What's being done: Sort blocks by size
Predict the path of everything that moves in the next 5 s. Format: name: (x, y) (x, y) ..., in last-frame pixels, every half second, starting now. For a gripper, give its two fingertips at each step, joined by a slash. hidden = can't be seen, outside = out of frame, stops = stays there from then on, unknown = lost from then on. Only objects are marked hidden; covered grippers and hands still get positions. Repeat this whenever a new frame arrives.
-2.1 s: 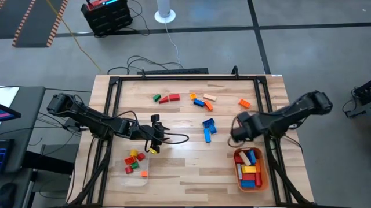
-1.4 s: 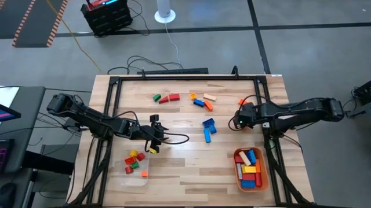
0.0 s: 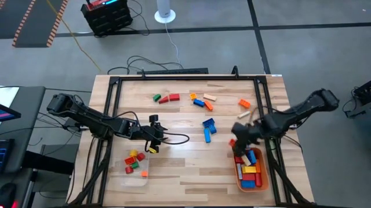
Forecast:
red-orange long studded brick: (234, 144) hidden (255, 167) stops
plain wooden cylinder: (243, 115) (243, 115) (243, 115) hidden hidden (243, 115) hidden hidden hidden (241, 159) (241, 159)
robot's right gripper: (233, 147)/(235, 143) (250, 166)/(255, 161) (244, 140)/(250, 134) (240, 122)/(241, 114) (245, 119)/(244, 112) (245, 118)/(244, 114) (242, 129)/(243, 127) (246, 151)/(248, 149) (247, 144)/(252, 139) (238, 113)/(243, 109) (236, 104)/(242, 97)

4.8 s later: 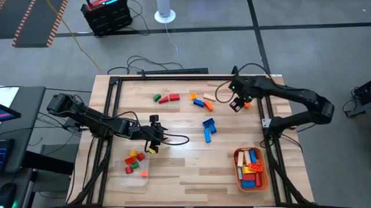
plain wooden rectangular block: (210, 97) (210, 97) (210, 97) hidden hidden hidden hidden (241, 165) stops
robot's left gripper: (168, 130)/(168, 138) (168, 130)/(168, 138) (168, 130)/(168, 138) (167, 130)/(167, 138) (166, 131)/(166, 138) (168, 133)/(168, 140) (170, 130)/(171, 137) (176, 130)/(176, 137) (167, 107)/(168, 113) (164, 96)/(166, 102) (164, 98)/(166, 104)
robot's right gripper: (238, 103)/(243, 97) (218, 103)/(223, 96) (211, 101)/(216, 94) (211, 101)/(213, 98) (230, 124)/(231, 120) (243, 157)/(247, 152) (242, 161)/(246, 156) (216, 133)/(220, 128) (194, 136)/(197, 130) (192, 139)/(194, 132) (192, 140)/(194, 134)

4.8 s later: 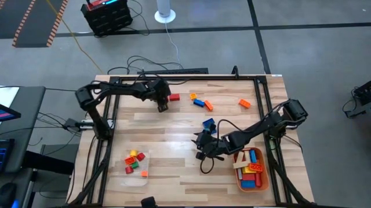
red triangular block: (164, 100) (169, 109) (174, 119) (179, 128) (181, 132) (181, 132) (180, 132) (159, 145) hidden hidden (152, 144)
robot's left gripper: (164, 96)/(166, 101) (166, 102)/(166, 103) (170, 108)/(170, 109) (179, 127)/(179, 129) (182, 131)/(182, 134) (183, 131)/(182, 134) (181, 125)/(179, 134) (171, 124)/(169, 133) (156, 133)/(156, 141) (154, 129)/(151, 137) (151, 134)/(148, 141)
robot's right gripper: (192, 140)/(194, 134) (192, 140)/(194, 133) (189, 140)/(191, 133) (183, 138)/(185, 129) (182, 137)/(185, 127) (183, 134)/(184, 129) (184, 135)/(185, 130) (188, 138)/(190, 134) stops

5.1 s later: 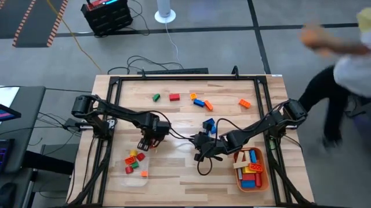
red triangular block: (152, 144) (162, 138) hidden hidden hidden hidden (175, 135) (179, 142) (180, 144) (187, 143) hidden
robot's left gripper: (152, 133)/(149, 140) (162, 124)/(159, 131) (161, 127)/(157, 134) (161, 128)/(157, 135) (161, 129)/(157, 134) (165, 126)/(163, 130) (176, 134)/(174, 138) (179, 141)/(176, 145) (180, 143)/(177, 147) (178, 132)/(175, 140) (169, 125)/(168, 134)
robot's right gripper: (189, 140)/(190, 136) (192, 141)/(193, 137) (202, 144)/(203, 140) (202, 144)/(203, 140) (201, 144)/(203, 139) (210, 151)/(211, 146) (193, 146)/(193, 141) (181, 147)/(179, 139) (178, 145)/(177, 141) (185, 144)/(185, 141) (227, 155)/(228, 151)

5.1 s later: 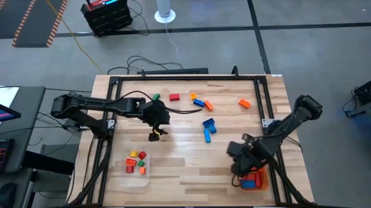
robot's left gripper: (169, 125)/(168, 133) (169, 123)/(168, 132) (169, 119)/(168, 127) (166, 119)/(165, 128) (165, 123)/(164, 131) (157, 116)/(157, 125) (153, 115)/(153, 124) stops
robot's right gripper: (234, 156)/(235, 152) (243, 159)/(246, 153) (236, 142)/(241, 135) (213, 128)/(216, 119) (204, 125)/(204, 116) (207, 127)/(206, 118) (209, 128)/(207, 119) (209, 128)/(208, 119) (210, 127)/(209, 120) (212, 121)/(212, 116) (210, 116)/(210, 112)

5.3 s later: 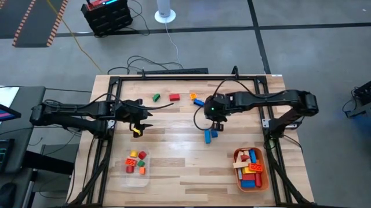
robot's right gripper: (210, 118)/(210, 114) (223, 143)/(223, 138) (239, 149)/(240, 145) (245, 152)/(247, 147) (245, 151)/(247, 143) (218, 138)/(220, 130) (215, 136)/(217, 127) (212, 135)/(216, 128) (212, 136)/(215, 128) (215, 134)/(217, 128) (218, 128)/(220, 123)

